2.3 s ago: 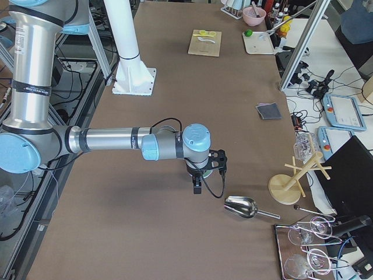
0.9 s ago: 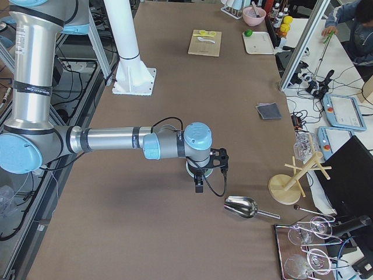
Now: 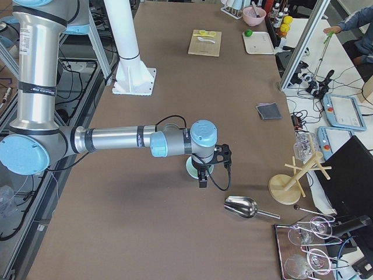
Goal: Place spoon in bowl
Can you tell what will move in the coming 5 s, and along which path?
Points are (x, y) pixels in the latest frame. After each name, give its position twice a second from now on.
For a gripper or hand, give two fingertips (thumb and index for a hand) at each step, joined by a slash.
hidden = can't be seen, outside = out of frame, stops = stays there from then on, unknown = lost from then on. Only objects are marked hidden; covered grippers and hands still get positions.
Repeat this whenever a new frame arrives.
light green bowl: (199, 167) hidden hidden hidden hidden hidden hidden hidden (200, 86) (196, 81) (192, 78)
left gripper: (203, 187)/(203, 180) (207, 191)/(207, 184) (211, 194)/(210, 187) (209, 192)/(208, 187) (208, 187)/(208, 183) (209, 178)/(208, 174) (211, 143)/(210, 140) (203, 117)/(203, 113) (196, 94)/(196, 91) (192, 89)/(192, 86) (191, 89)/(191, 85)
right gripper: outside outside (208, 21)/(208, 17) (209, 22)/(209, 18) (210, 23)/(210, 19) (210, 25)/(210, 21) (209, 35)/(209, 31) (209, 38)/(209, 35) (209, 41)/(209, 39) (209, 42)/(209, 40) (207, 45)/(207, 43)
hand on the left: (329, 33)/(323, 32) (337, 37)/(332, 36) (344, 40)/(339, 40) outside outside (345, 41)/(341, 41) (342, 40)/(338, 40) (337, 35)/(331, 34) (332, 31)/(327, 30) (334, 35)/(329, 35) (335, 38)/(331, 38)
hand on the right: (354, 60)/(354, 64) outside outside outside outside outside outside outside (349, 53)/(348, 56) (345, 50)/(341, 52) (342, 48)/(337, 49)

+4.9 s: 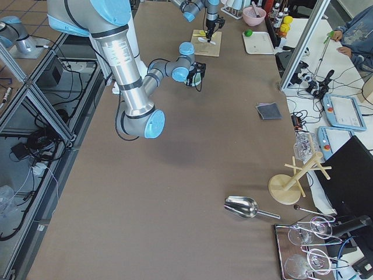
white spoon: (206, 41) (200, 52) (195, 62) (195, 70) (197, 76) stops
left gripper: (189, 86)/(189, 83) (195, 96)/(196, 92) (201, 106)/(202, 101) (204, 116)/(204, 110) (205, 126)/(206, 120) (209, 150)/(209, 144) (210, 172)/(209, 166) (207, 188)/(207, 182) (205, 204)/(205, 197) (204, 211)/(204, 204) (204, 213)/(203, 206)
right gripper: (209, 42)/(209, 40) (204, 53)/(204, 51) (199, 63)/(199, 61) (202, 64)/(202, 61) (206, 64)/(206, 60) (215, 41)/(215, 36) outside outside outside outside outside

